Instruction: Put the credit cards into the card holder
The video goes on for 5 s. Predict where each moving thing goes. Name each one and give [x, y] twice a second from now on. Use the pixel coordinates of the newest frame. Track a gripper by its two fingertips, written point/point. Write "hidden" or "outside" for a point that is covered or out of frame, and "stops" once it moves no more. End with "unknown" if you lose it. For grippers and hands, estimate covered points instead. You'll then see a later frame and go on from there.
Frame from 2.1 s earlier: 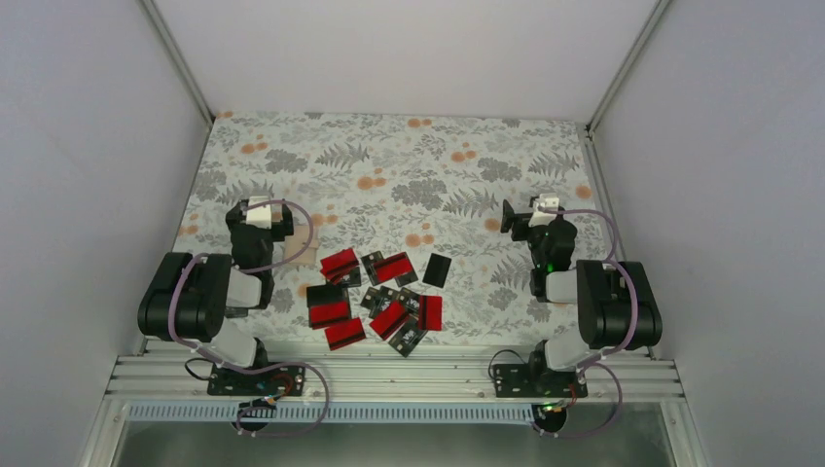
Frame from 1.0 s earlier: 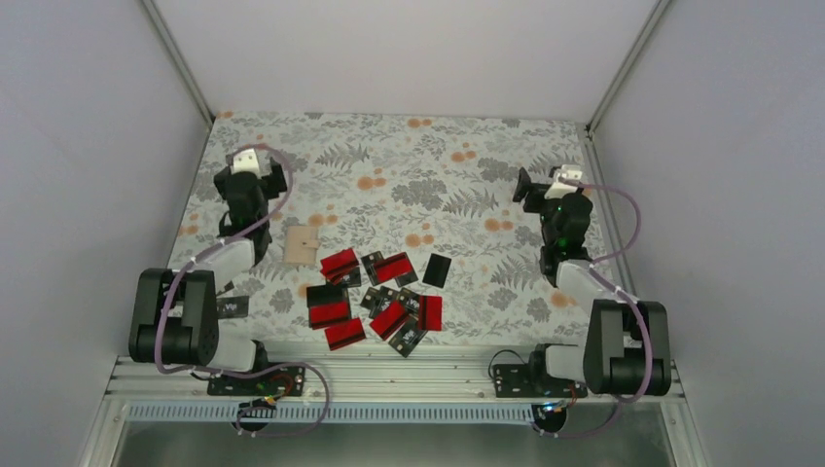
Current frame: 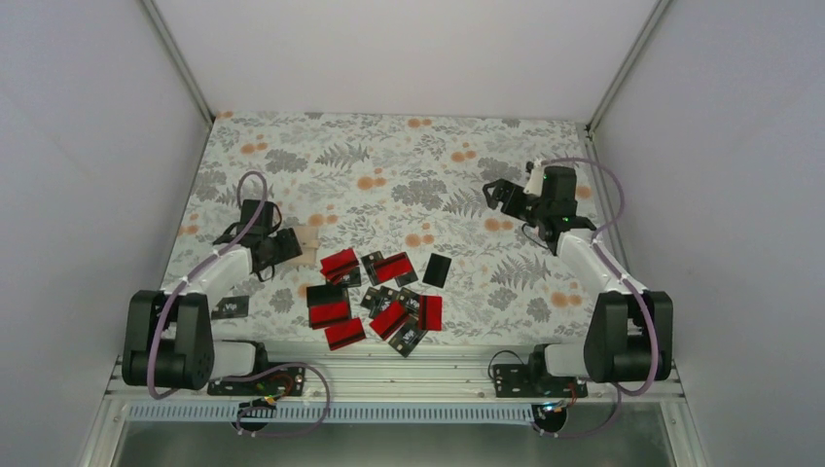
beige card holder: [300, 245] [304, 242] [335, 231] [367, 226] [367, 226] [375, 228] [380, 227] [382, 223] [384, 221] [384, 217] [384, 205]
robot's left gripper: [271, 254]/[296, 244] [286, 253]/[296, 249] [319, 240]/[326, 237] [345, 233]/[362, 228] [345, 228]/[359, 226] [364, 226]/[367, 225] [369, 220]/[371, 220] [376, 216]/[377, 216] [378, 216]/[379, 216] [379, 214]/[380, 214] [378, 201]/[379, 201]
robot's right gripper: [485, 187]/[512, 198] [470, 197]/[495, 205] [460, 204]/[483, 210] [435, 204]/[458, 208] [396, 211]/[418, 211] [385, 224]/[401, 225] [384, 225]/[399, 228] [384, 220]/[401, 221] [386, 222]/[400, 223] [388, 221]/[395, 221] [423, 221]/[427, 221]

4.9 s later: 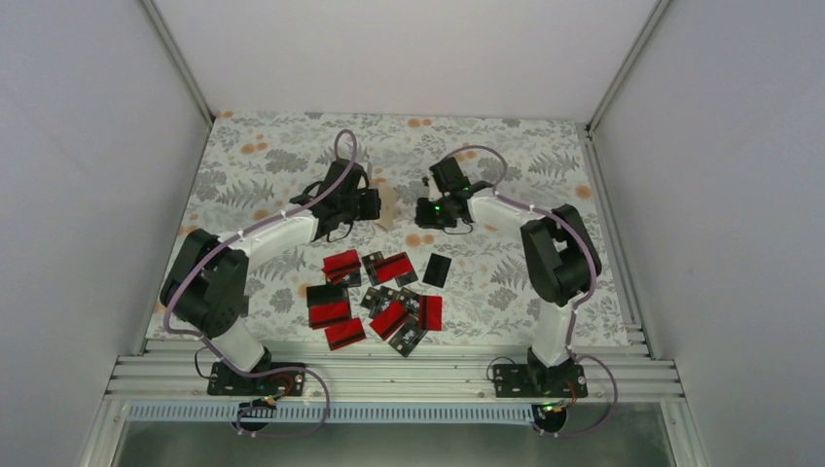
beige card holder: [384, 205] [384, 204] [385, 204] [388, 213] [390, 222] [392, 222] [402, 221] [401, 217] [408, 214] [415, 213] [417, 212]
robot's left gripper: [378, 202]/[379, 202] [378, 200]/[379, 200] [379, 200]/[380, 200] [380, 201]/[381, 201] [362, 206]/[390, 206] [377, 208]/[409, 219] [380, 222]/[411, 238] [368, 215]/[397, 226] [357, 206]/[384, 214] [376, 200]/[405, 217] [395, 198]/[420, 219]
robot's right gripper: [416, 220]/[419, 220] [406, 208]/[422, 210] [399, 216]/[410, 218] [400, 214]/[402, 214] [417, 224]/[418, 225] [419, 223]/[420, 223] [419, 219]/[420, 219] [422, 222]/[423, 222] [424, 222]/[425, 223] [427, 224]/[428, 224] [435, 217]/[437, 217]

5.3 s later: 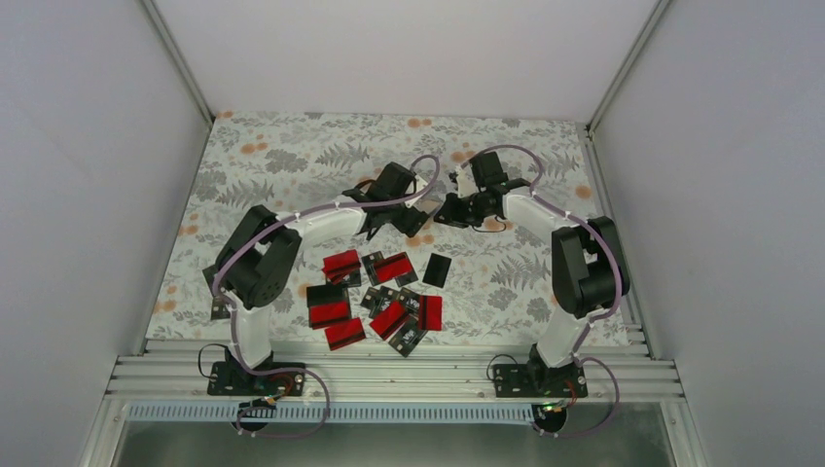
beige card holder: [418, 210] [416, 208] [413, 206] [403, 216] stops
robot's left gripper: [401, 198]/[425, 220] [403, 199]/[424, 220] [398, 196]/[409, 205] [386, 211]/[387, 211] [368, 230]/[374, 229] [359, 236]/[377, 232] [357, 228]/[378, 224] [345, 233]/[368, 230] [357, 268]/[378, 271] [376, 289]/[393, 295] [389, 309]/[400, 315]
robot's right gripper: [437, 218]/[438, 219] [437, 219]/[439, 219] [439, 219]/[440, 219] [441, 222]/[443, 222] [435, 212]/[437, 212] [434, 204]/[447, 208] [422, 199]/[436, 201] [402, 216]/[415, 216] [414, 256]/[429, 256] [412, 320]/[427, 325] [403, 347]/[418, 355]

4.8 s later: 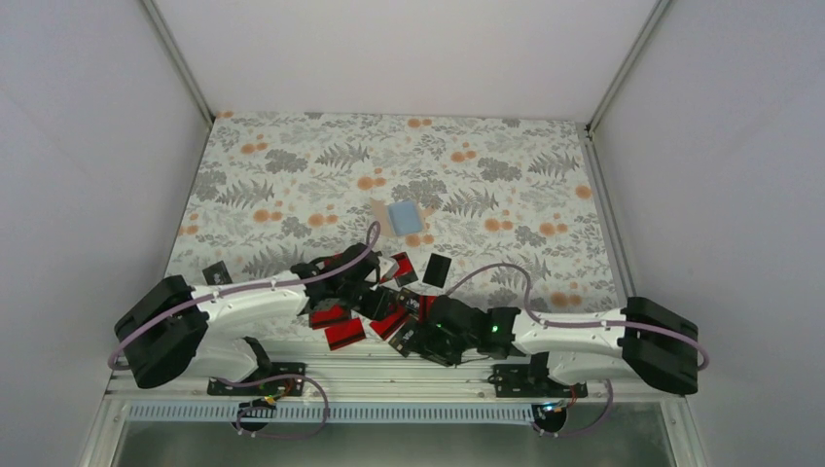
black printed credit card: [407, 337] [407, 337] [407, 337] [408, 335] [410, 332] [411, 328] [416, 315] [427, 254] [427, 215] [418, 218] [412, 222]
robot's left gripper: [384, 302]/[397, 309] [394, 319]/[403, 324] [397, 325]/[405, 329] [404, 325]/[410, 329] [405, 324]/[412, 328] [405, 326]/[412, 329] [398, 324]/[405, 328] [387, 279]/[399, 285] [382, 227]/[393, 232] [387, 214]/[392, 221] [392, 214]/[394, 221]
robot's right gripper: [405, 346]/[421, 354] [404, 344]/[418, 353] [405, 342]/[415, 349] [409, 342]/[414, 346] [412, 338]/[417, 342] [412, 330]/[416, 332] [418, 322]/[419, 322] [430, 257]/[431, 257] [432, 218]/[433, 218] [421, 219]/[421, 218] [418, 225]/[418, 224]

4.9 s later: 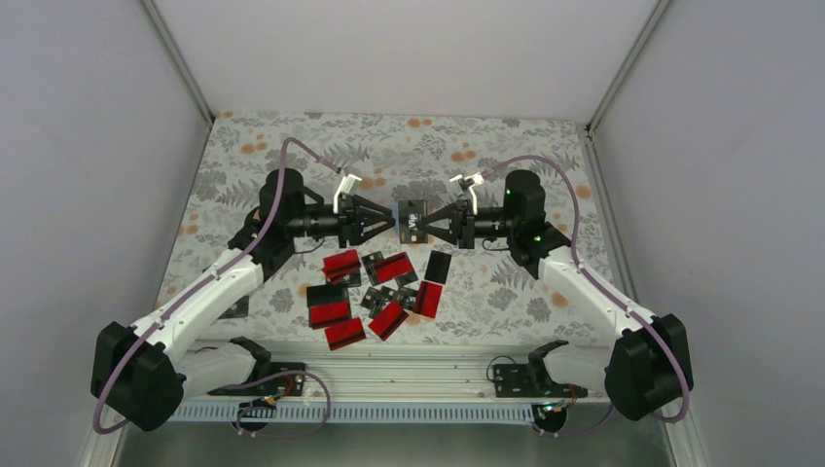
black printed credit card: [412, 222] [412, 221] [412, 221] [409, 220] [404, 216] [405, 204] [394, 209] [383, 213] stops
robot's right gripper: [418, 224]/[418, 223] [418, 224]/[418, 223] [417, 223]/[417, 223] [418, 219]/[422, 209] [436, 196]/[451, 192] [433, 202]/[448, 203] [413, 196]/[422, 198] [406, 200]/[411, 201] [414, 210]/[418, 210] [417, 216]/[420, 217] [418, 220]/[421, 221]

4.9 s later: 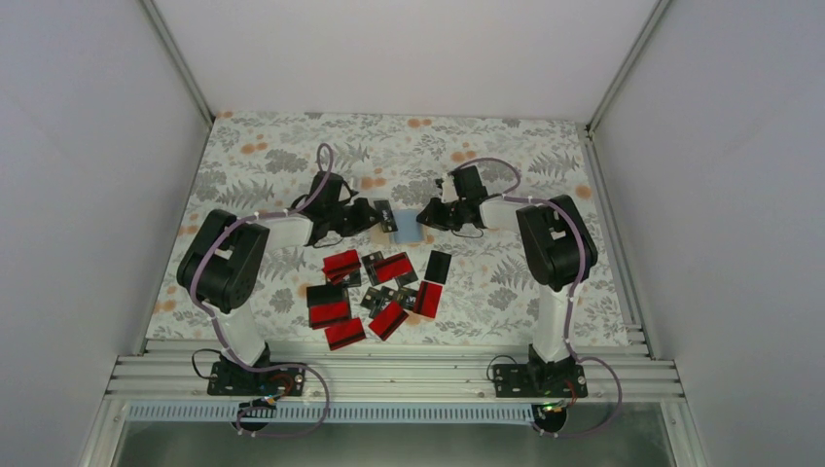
black printed credit card: [384, 217] [382, 224] [384, 222] [384, 227] [387, 227] [390, 227] [395, 228] [398, 227] [401, 226] stops
robot's left gripper: [381, 217]/[382, 217] [379, 225]/[379, 225] [381, 223]/[382, 223] [380, 228]/[380, 228] [380, 228]/[381, 228] [385, 228]/[385, 228] [390, 229]/[391, 229] [393, 228]/[394, 227] [396, 227]/[396, 227] [398, 227]/[398, 227] [402, 227]/[403, 226]

